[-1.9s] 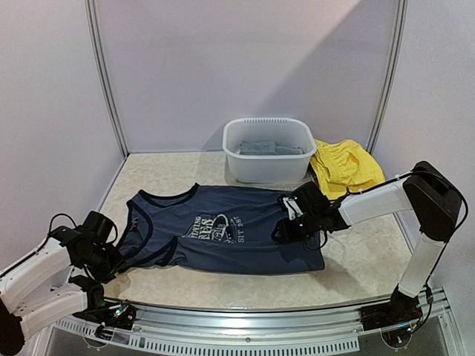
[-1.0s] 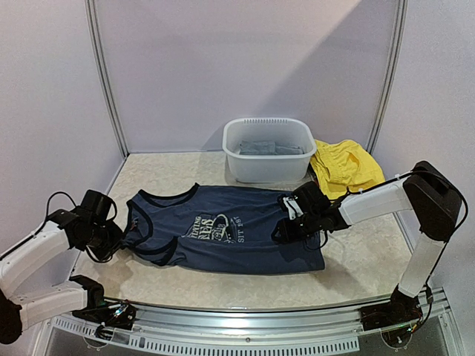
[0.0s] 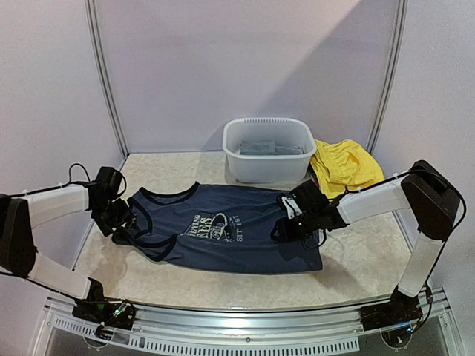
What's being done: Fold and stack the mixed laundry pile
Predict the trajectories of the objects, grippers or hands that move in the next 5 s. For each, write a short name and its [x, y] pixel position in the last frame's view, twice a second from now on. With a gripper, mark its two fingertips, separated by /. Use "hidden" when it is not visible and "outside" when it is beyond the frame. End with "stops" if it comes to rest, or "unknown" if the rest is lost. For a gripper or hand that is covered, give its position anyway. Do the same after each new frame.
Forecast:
robot's left gripper: [113, 230]/[128, 219] [106, 229]/[118, 222] [132, 202]/[149, 197] [180, 179]/[192, 177] [194, 181]/[202, 181] [199, 186]/[199, 186] [200, 189]/[200, 189] [195, 203]/[195, 203] [185, 205]/[185, 205] [186, 208]/[186, 208] [186, 210]/[186, 210]
robot's right gripper: [272, 235]/[281, 234] [271, 235]/[280, 234] [277, 228]/[288, 227] [288, 217]/[303, 216] [297, 219]/[312, 218] [299, 219]/[314, 219] [302, 216]/[318, 217] [301, 205]/[321, 209] [294, 198]/[312, 202] [297, 196]/[311, 200] [298, 198]/[309, 201]

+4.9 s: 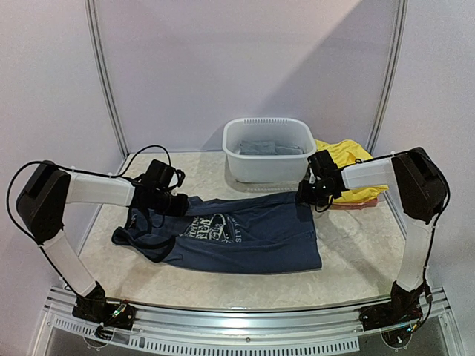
robot's left gripper: [186, 209]/[186, 209] [187, 209]/[187, 209] [188, 210]/[188, 210] [189, 200]/[189, 200] [189, 191]/[189, 191] [182, 204]/[182, 204] [178, 213]/[178, 213] [171, 225]/[180, 225] [164, 217]/[177, 218] [179, 242]/[188, 243] [183, 239]/[190, 240]
robot's right gripper: [297, 197]/[310, 200] [300, 197]/[309, 199] [303, 195]/[307, 195] [305, 195]/[306, 195] [306, 186]/[307, 186] [311, 205]/[312, 205] [312, 215]/[314, 216] [310, 216]/[320, 218] [287, 199]/[297, 200] [276, 219]/[285, 219] [277, 223]/[286, 224]

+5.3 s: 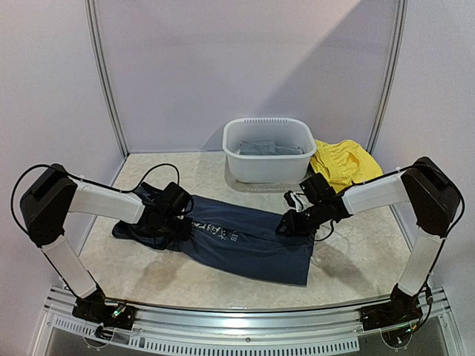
robot's left gripper: [180, 231]/[188, 233] [164, 227]/[180, 230] [143, 231]/[156, 231] [119, 233]/[134, 227] [110, 233]/[122, 224] [115, 226]/[125, 216] [126, 211]/[126, 211] [128, 193]/[128, 193] [137, 190]/[156, 182] [139, 212]/[148, 210] [153, 208]/[160, 207]
robot's right gripper: [276, 233]/[285, 234] [275, 240]/[286, 241] [267, 224]/[278, 223] [267, 235]/[278, 234] [266, 234]/[277, 233] [266, 234]/[276, 233] [266, 234]/[277, 233] [267, 235]/[278, 234] [268, 235]/[279, 234] [271, 236]/[282, 234] [266, 242]/[278, 241]

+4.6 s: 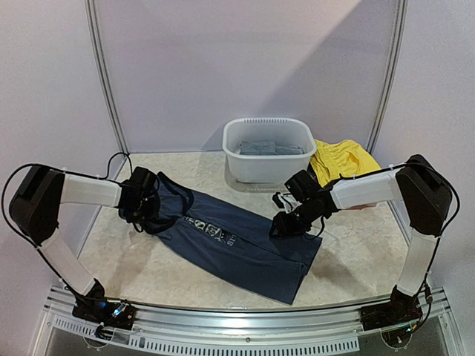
navy printed tank top: [224, 235] [220, 238] [213, 242] [211, 244] [213, 245] [210, 238] [206, 231] stops
robot's left gripper: [143, 216]/[151, 215] [156, 205]/[162, 203] [166, 189]/[171, 187] [155, 179]/[166, 178] [156, 186]/[168, 186] [169, 193]/[179, 193] [179, 178]/[188, 178] [163, 175]/[183, 177] [146, 194]/[174, 199] [147, 227]/[176, 235] [152, 260]/[174, 268]
robot's right gripper: [271, 236]/[282, 235] [261, 248]/[272, 246] [237, 273]/[249, 270] [247, 271]/[262, 266] [258, 246]/[274, 241] [255, 260]/[267, 257] [234, 263]/[245, 261] [233, 257]/[248, 252] [240, 245]/[264, 237] [251, 253]/[276, 244] [256, 257]/[281, 250]

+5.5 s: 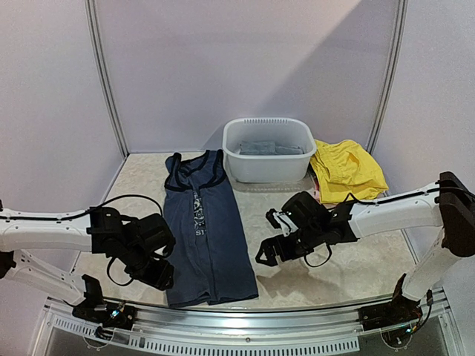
navy printed tank top: [206, 231] [206, 231] [206, 231] [206, 231] [206, 231] [206, 231] [205, 231] [204, 226] [202, 218] [200, 207] [199, 203]
robot's left gripper: [156, 281]/[172, 287] [163, 294]/[175, 299] [174, 302]/[174, 302] [176, 301]/[176, 301] [177, 301]/[177, 301] [176, 301]/[176, 301] [175, 300]/[175, 300] [167, 290]/[167, 290] [162, 264]/[162, 264] [155, 231]/[155, 231] [154, 209]/[154, 209]
robot's right gripper: [257, 260]/[281, 254] [256, 263]/[280, 257] [258, 273]/[281, 268] [256, 279]/[277, 274] [257, 285]/[273, 282] [250, 293]/[258, 291] [253, 293]/[254, 293] [250, 279]/[250, 279] [244, 253]/[244, 253] [240, 221]/[240, 221] [239, 194]/[240, 194]

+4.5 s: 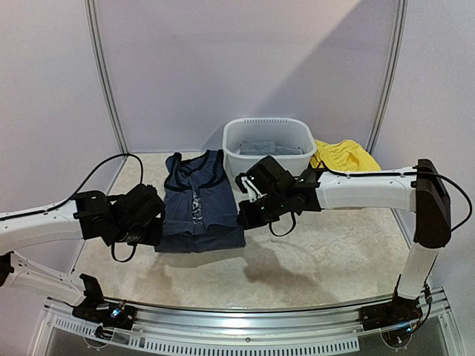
robot's left gripper: [155, 231]/[155, 231] [154, 209]/[154, 209] [159, 200]/[159, 200] [161, 203]/[161, 203] [156, 206]/[162, 206] [157, 194]/[172, 194] [190, 207]/[197, 207] [198, 206]/[203, 206] [198, 186]/[202, 186] [179, 179]/[194, 180] [150, 205]/[178, 207]
robot's right gripper: [240, 221]/[240, 221] [239, 194]/[240, 194] [238, 190]/[239, 190] [235, 192]/[237, 192] [230, 192]/[238, 190] [233, 198]/[243, 196] [219, 211]/[227, 209] [221, 226]/[228, 224] [223, 228]/[230, 226] [226, 227]/[234, 225] [234, 222]/[247, 220]

